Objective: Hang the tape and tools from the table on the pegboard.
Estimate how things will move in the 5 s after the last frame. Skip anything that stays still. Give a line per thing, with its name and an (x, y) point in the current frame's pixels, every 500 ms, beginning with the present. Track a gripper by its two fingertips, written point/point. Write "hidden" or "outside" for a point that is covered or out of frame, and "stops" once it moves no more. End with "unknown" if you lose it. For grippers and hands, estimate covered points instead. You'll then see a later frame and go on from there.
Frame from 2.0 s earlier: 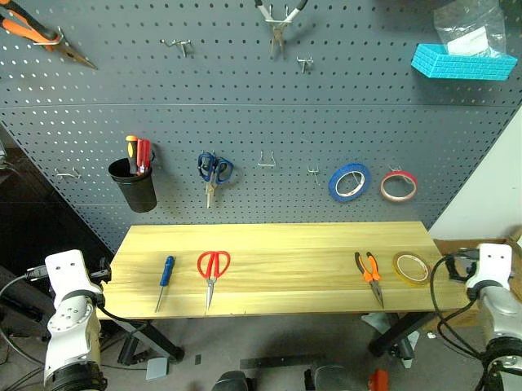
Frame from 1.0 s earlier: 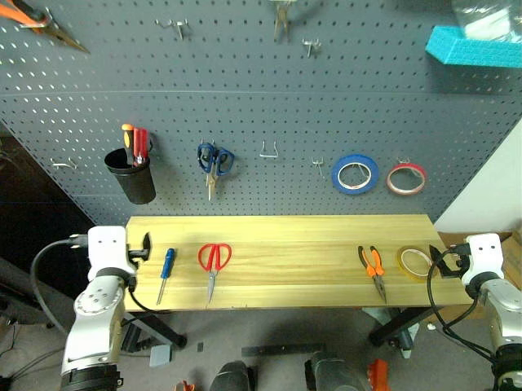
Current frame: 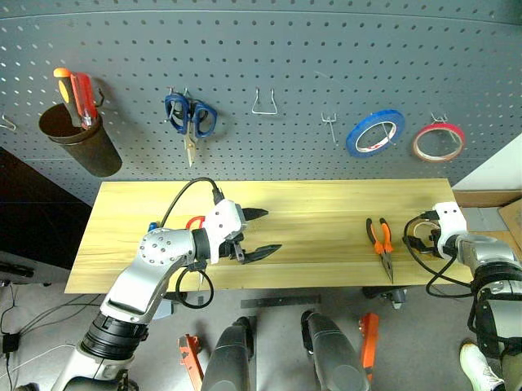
yellow tape roll: (427, 236) (427, 238) (436, 233) (381, 149) (353, 145) (328, 138) (326, 138) (327, 142) (326, 143) stops
orange and black pliers: (382, 247) (383, 248) (382, 246) (380, 246) hidden hidden hidden (378, 246) (376, 247) (371, 248) (300, 195)
left gripper: (269, 212)/(282, 245) (267, 213)/(281, 246) (271, 200)/(286, 233) (250, 174)/(272, 201) (250, 167)/(273, 194) (254, 162)/(277, 190) (257, 166)/(279, 194) (260, 168)/(281, 196) (259, 169)/(280, 197) (245, 171)/(269, 196) (188, 156)/(219, 174)
right gripper: (406, 238)/(436, 239) (411, 241)/(427, 241) (424, 244)/(434, 243) (356, 176)/(362, 169) (333, 174)/(342, 162) (311, 187)/(328, 166) (344, 242)/(393, 238) (362, 241)/(398, 241) (368, 237)/(387, 239) (365, 240)/(378, 240) (294, 198)/(307, 195)

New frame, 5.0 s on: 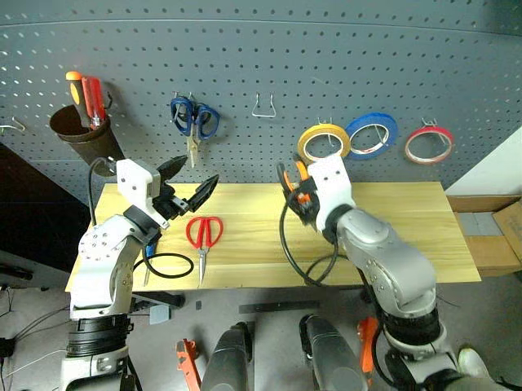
orange and black pliers: (300, 195) (271, 89) (264, 70) (267, 91) (266, 95) stops
red-handled scissors: (204, 244) (204, 242) (205, 241) (206, 241) (205, 241) (205, 242) (204, 242) (202, 237) (200, 203) (182, 152) (193, 144)
left gripper: (188, 156)/(219, 174) (182, 150)/(215, 169) (187, 147)/(220, 167) (197, 152)/(228, 172) (197, 180)/(229, 196) (183, 232)/(217, 239) (186, 251)/(210, 253) (195, 247)/(201, 248) (193, 214)/(201, 216) (167, 161)/(181, 167) (180, 151)/(193, 159)
right gripper: (294, 198)/(307, 195) (265, 101)/(279, 97) (259, 84)/(272, 80) (262, 115)/(280, 107) (255, 157)/(281, 141) (241, 213)/(267, 184) (235, 237)/(259, 205) (242, 230)/(266, 196) (257, 207)/(279, 166) (255, 197)/(277, 153) (255, 192)/(277, 149)

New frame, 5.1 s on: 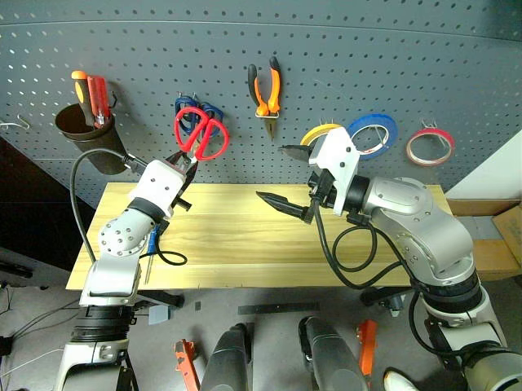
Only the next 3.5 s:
red-handled scissors: (197, 145) (191, 133) (196, 131) (192, 132) (192, 132) (194, 131) (199, 131) (200, 133)
blue screwdriver: (152, 248) hidden (153, 248) (143, 236) (133, 220) (111, 153) (62, 50) hidden
left gripper: (184, 151)/(197, 160) (167, 204)/(204, 210) (135, 238)/(167, 238) (133, 227)/(156, 227) (126, 213)/(141, 212) (102, 146)/(118, 145) (43, 33)/(68, 34) (39, 56)/(83, 59)
right gripper: (255, 191)/(277, 148) (252, 204)/(277, 165) (222, 240)/(247, 209) (211, 235)/(236, 200) (204, 224)/(230, 184) (195, 204)/(222, 155) (187, 184)/(230, 137) (188, 182)/(211, 131)

